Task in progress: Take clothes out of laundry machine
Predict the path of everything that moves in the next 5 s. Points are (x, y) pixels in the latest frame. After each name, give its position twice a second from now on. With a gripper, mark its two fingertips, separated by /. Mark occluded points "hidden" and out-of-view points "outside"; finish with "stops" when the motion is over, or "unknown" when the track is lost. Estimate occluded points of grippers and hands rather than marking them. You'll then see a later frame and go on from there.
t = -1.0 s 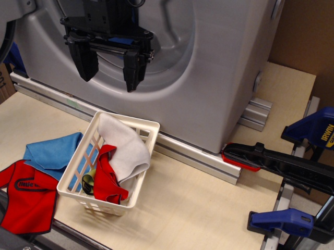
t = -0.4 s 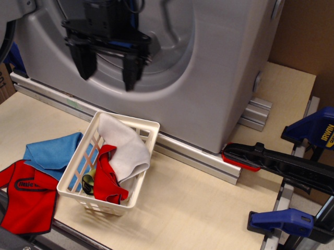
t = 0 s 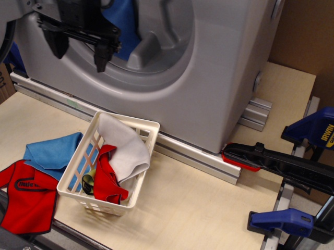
blue cloth: (120, 27) (120, 27) (120, 27) (120, 27) (120, 27) (120, 27) (118, 24) (116, 38) (110, 55) (116, 93) (107, 124)
black gripper: (59, 58)/(100, 72) (72, 56)/(109, 68) (81, 47)/(115, 59) (88, 38)/(120, 51) (80, 31)/(112, 43) (96, 40)/(116, 47) (102, 43)/(106, 45) (101, 61)/(108, 64) (94, 82)/(103, 85) (98, 116)/(112, 119) (85, 139)/(108, 142)

